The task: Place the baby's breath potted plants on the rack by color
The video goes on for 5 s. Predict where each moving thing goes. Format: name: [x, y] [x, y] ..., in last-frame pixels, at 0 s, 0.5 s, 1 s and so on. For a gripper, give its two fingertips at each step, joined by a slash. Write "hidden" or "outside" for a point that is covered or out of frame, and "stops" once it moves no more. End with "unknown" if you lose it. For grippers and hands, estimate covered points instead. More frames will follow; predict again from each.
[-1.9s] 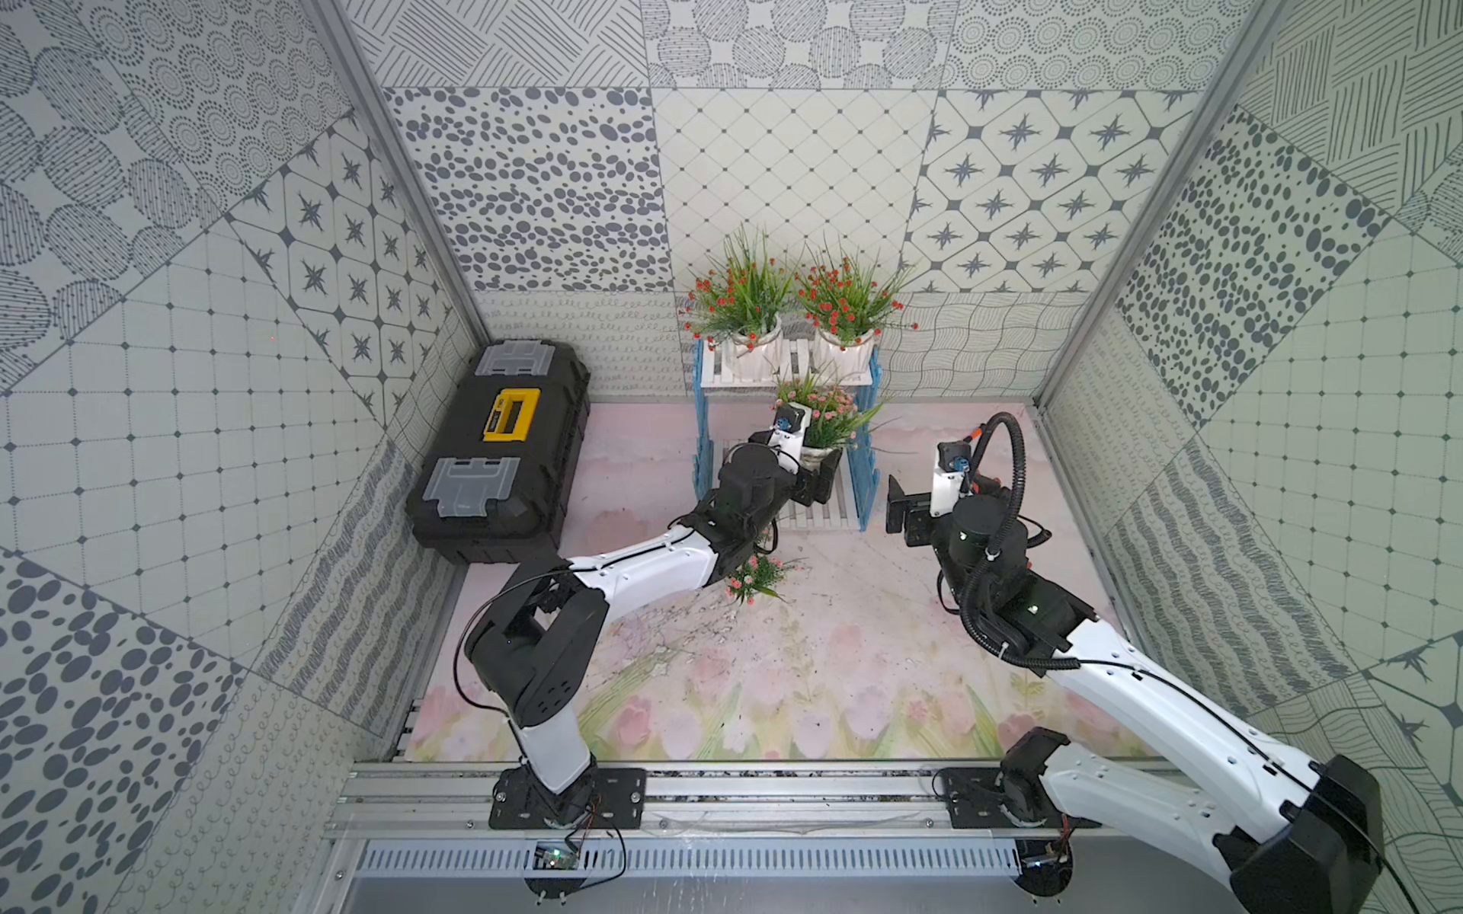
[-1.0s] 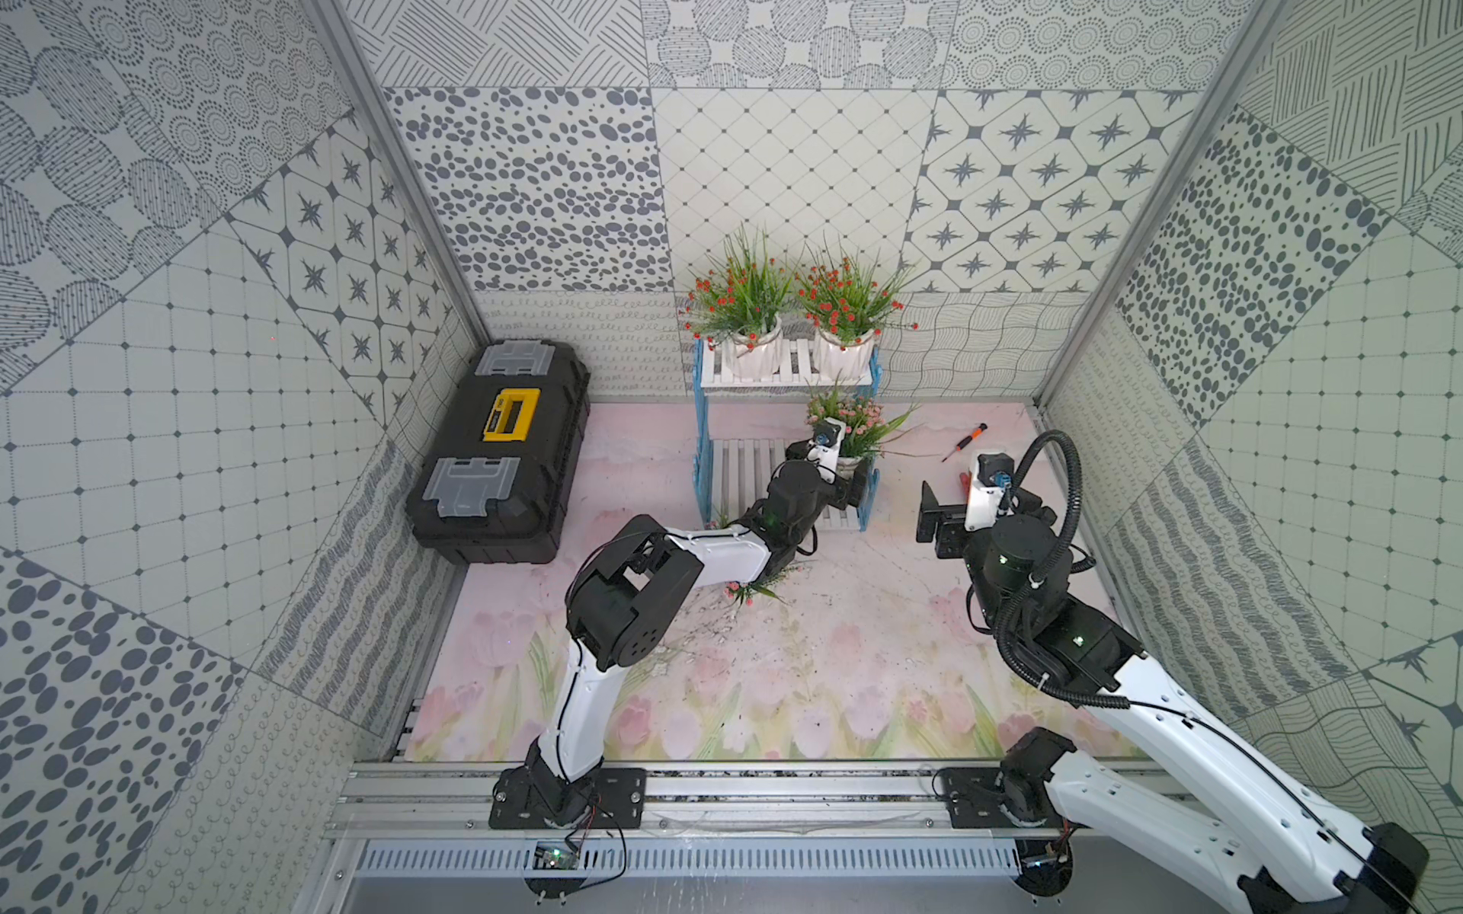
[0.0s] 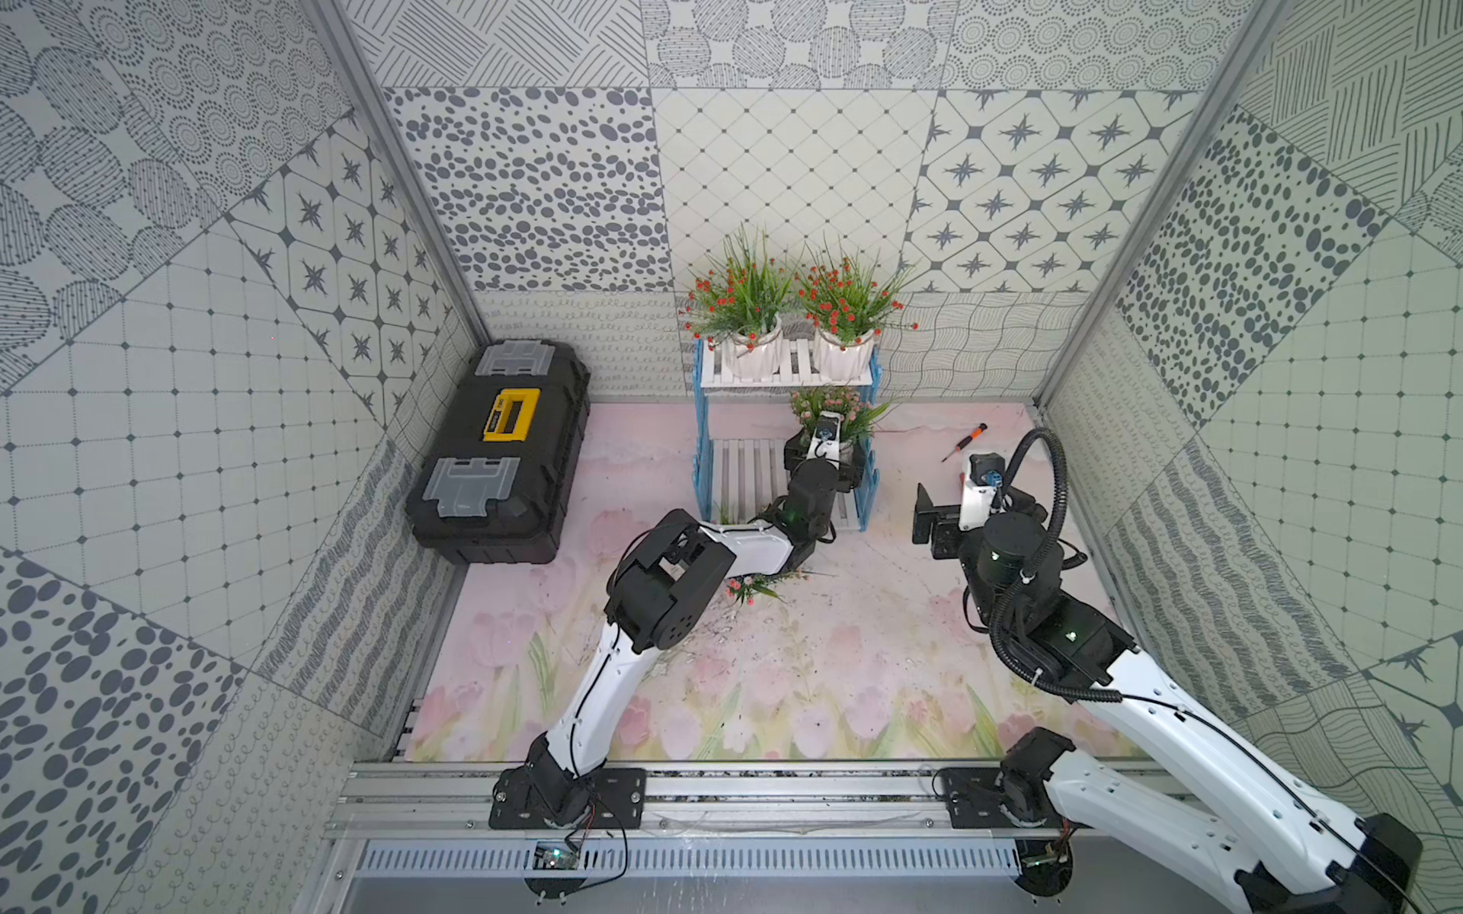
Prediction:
robot's left gripper: [811, 429]/[859, 438] [808, 438]/[855, 443] [800, 444]/[846, 445] [800, 445]/[846, 445] [806, 453]/[851, 451] [800, 455]/[846, 449] [798, 460]/[843, 450] [799, 461]/[845, 454] [803, 462]/[848, 458] [802, 464]/[850, 463] [800, 473]/[849, 475]

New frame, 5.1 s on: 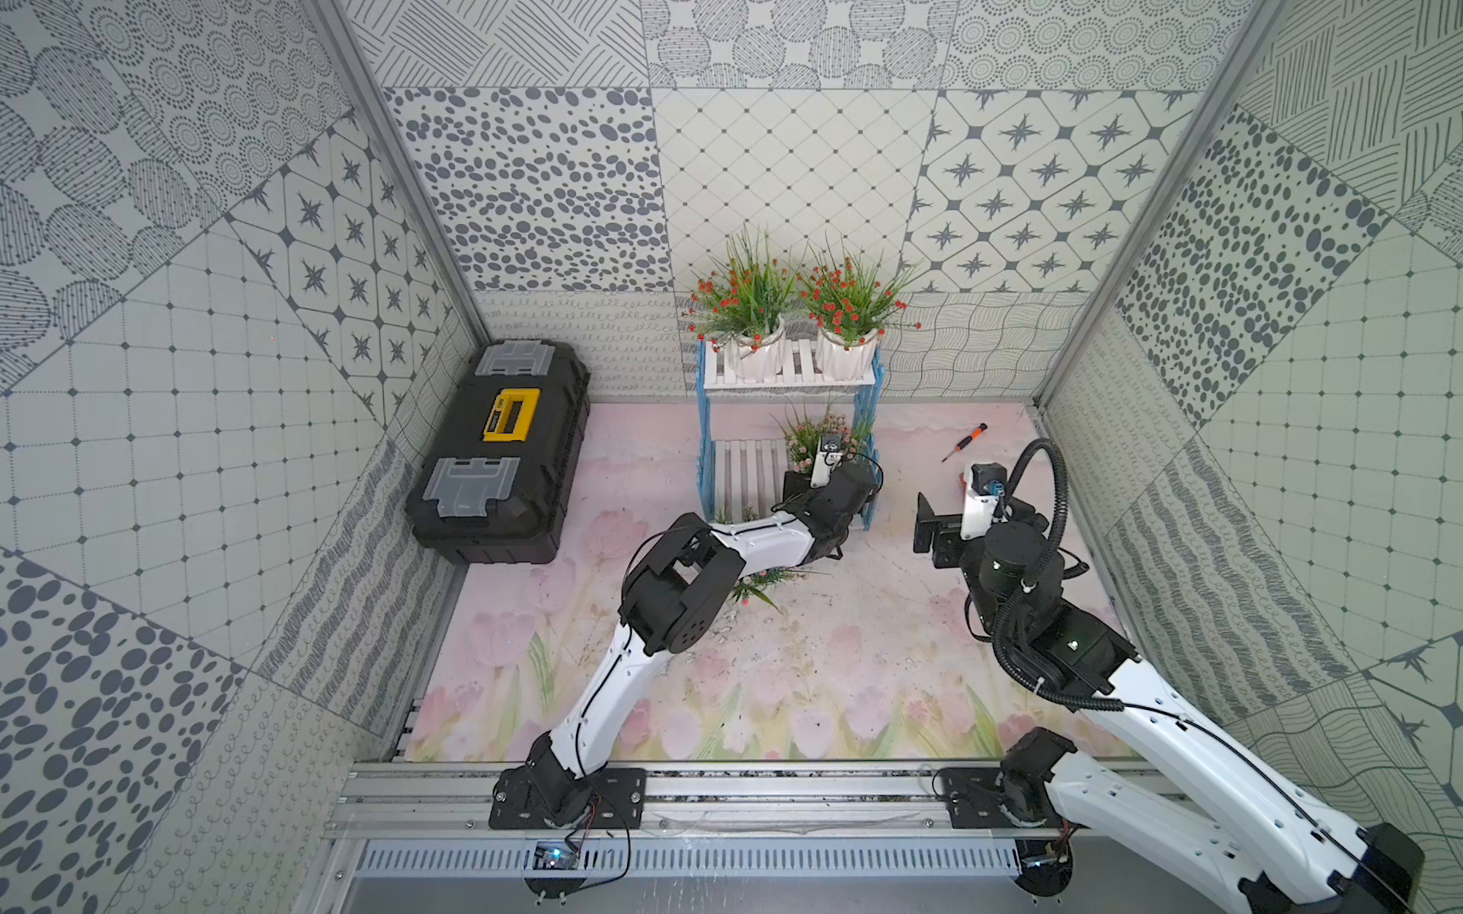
pink flowering plant in white pot: [745, 560] [745, 560] [745, 560] [745, 560] [745, 560] [745, 558] [751, 551] [762, 539] [775, 528] stops
robot's left gripper: [800, 472]/[849, 476] [809, 461]/[861, 470] [792, 455]/[848, 469] [736, 493]/[796, 515] [716, 585]/[768, 613] [709, 628]/[758, 655] [735, 599]/[782, 629] [742, 566]/[790, 593] [750, 542]/[799, 566] [755, 536]/[800, 557] [758, 523]/[807, 546]
robot's right gripper: [921, 496]/[991, 491] [920, 494]/[990, 490] [915, 493]/[984, 490] [895, 488]/[961, 483] [880, 473]/[944, 466] [878, 471]/[942, 464] [884, 474]/[950, 467] stops

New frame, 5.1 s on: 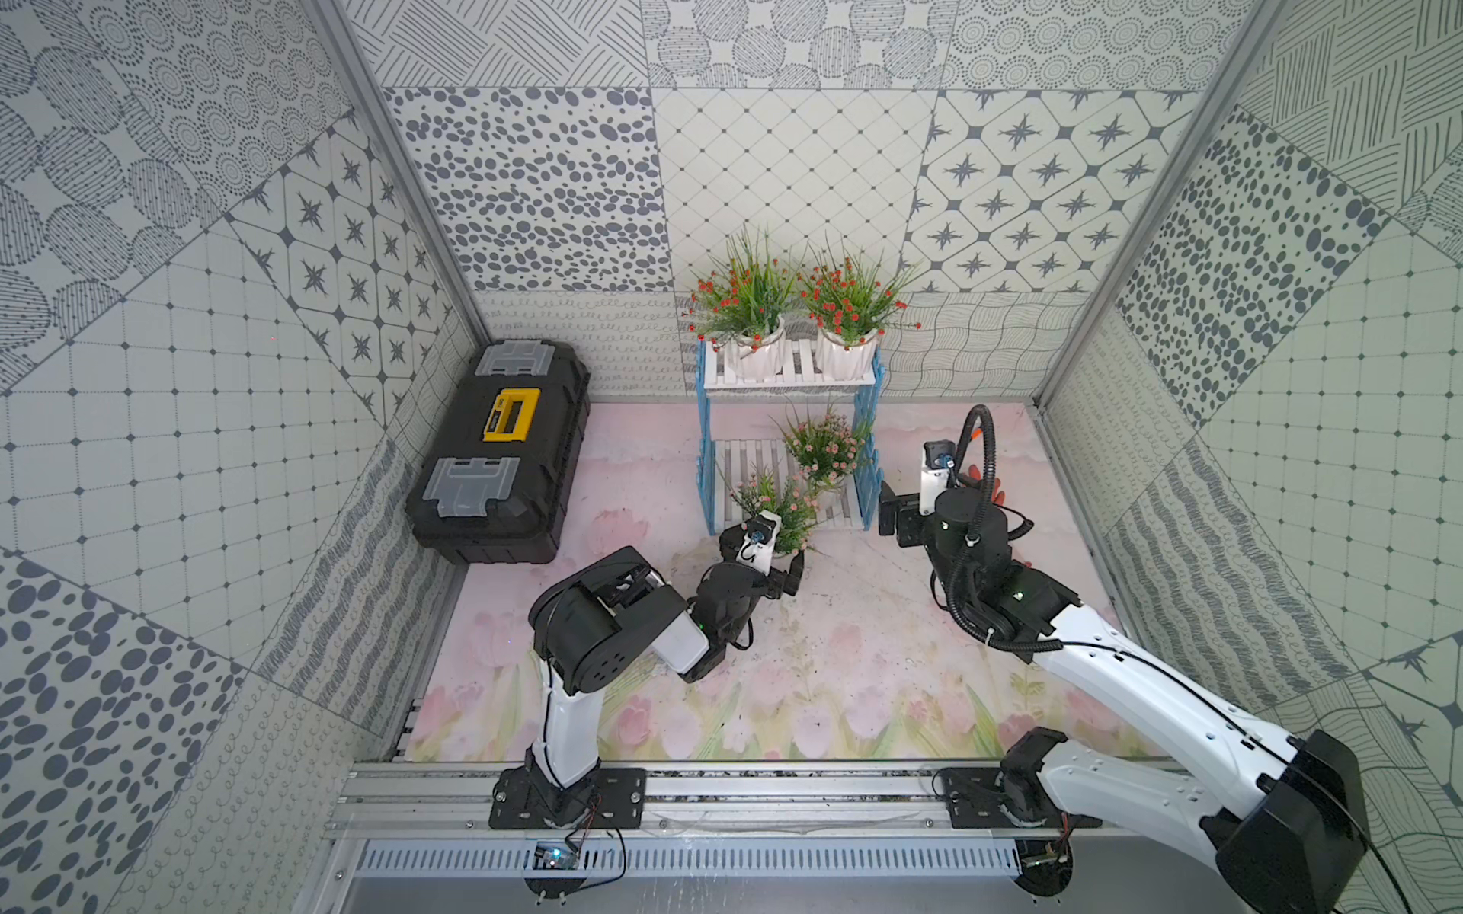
pink flowering plant in white pot: [779, 521] [774, 521] [774, 521] [775, 521] [774, 521] [767, 520] [764, 516] [762, 516] [760, 516] stops

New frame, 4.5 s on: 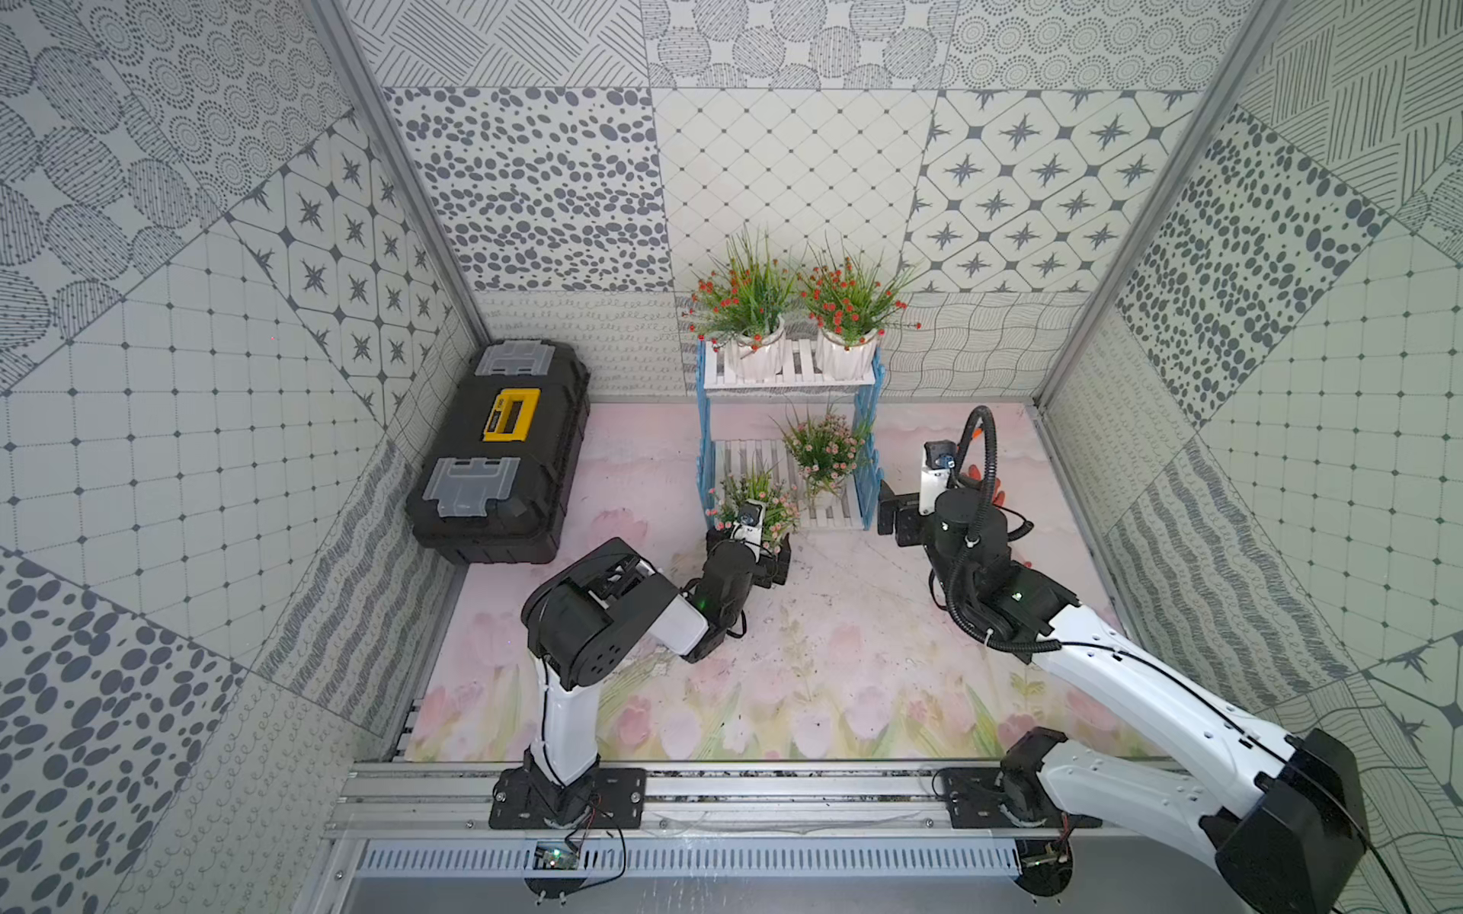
pink flowering plant in white pot: [754, 514] [753, 508] [751, 502] [753, 486] [758, 466] [755, 460] [752, 454] [750, 452] [752, 456] stops
robot's left gripper: [738, 522]/[788, 536] [739, 519]/[785, 531] [734, 520]/[781, 534] [741, 503]/[789, 518] [743, 468]/[791, 479] [738, 455]/[784, 463] [740, 455]/[785, 462] [737, 462]/[783, 468] [741, 457]/[791, 465] [740, 446]/[792, 456] [710, 447]/[767, 457]

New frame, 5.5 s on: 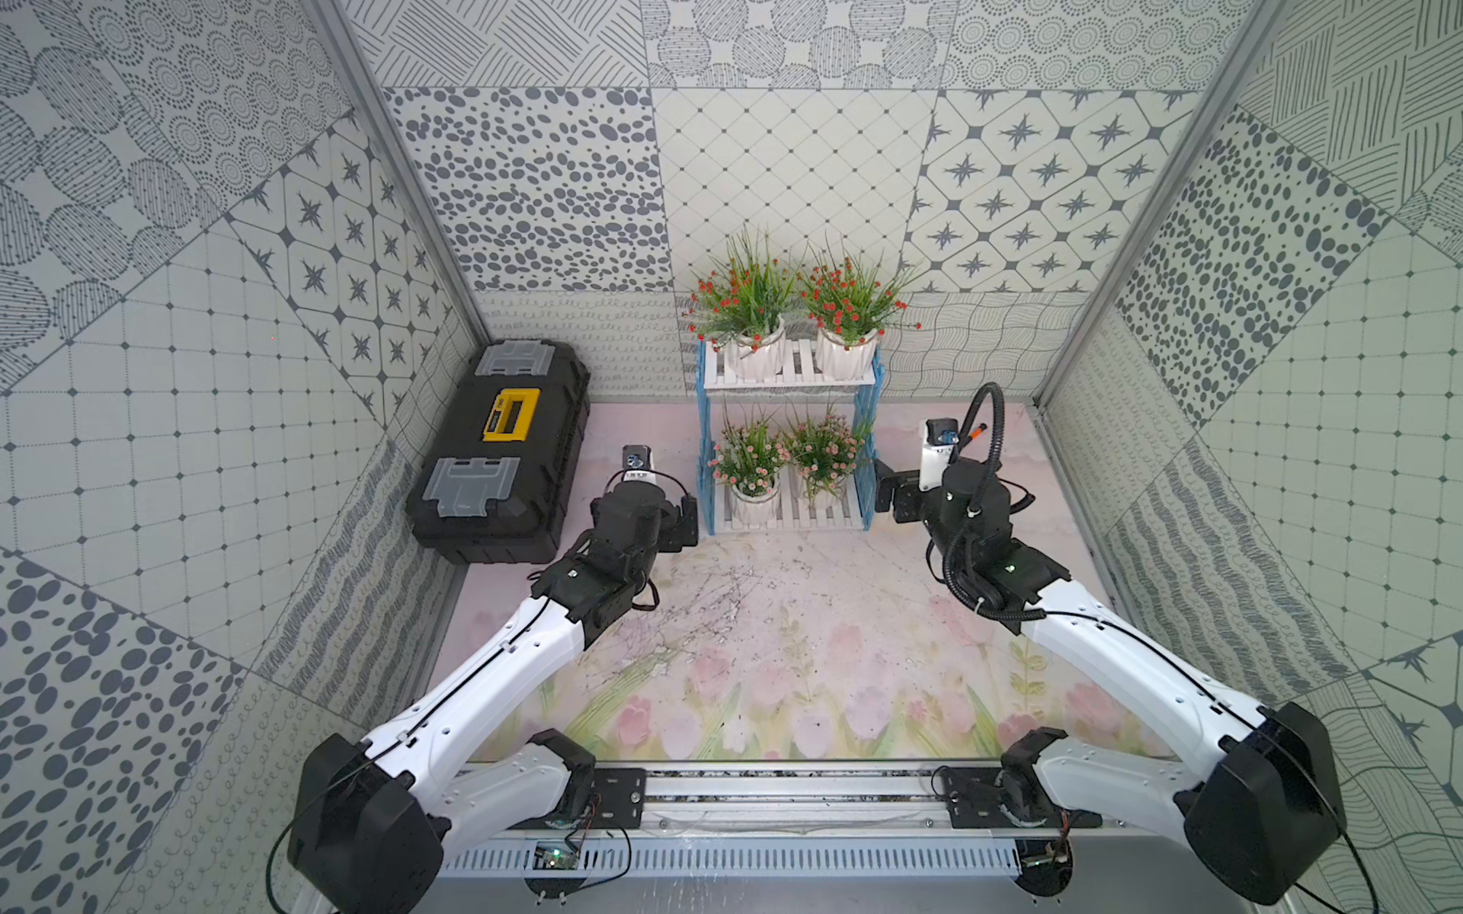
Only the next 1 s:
robot's left gripper: [627, 497]/[688, 497] [559, 552]/[616, 548] [580, 548]/[633, 548]
robot's right gripper: [877, 463]/[938, 456] [929, 505]/[987, 507] [942, 519]/[997, 524]

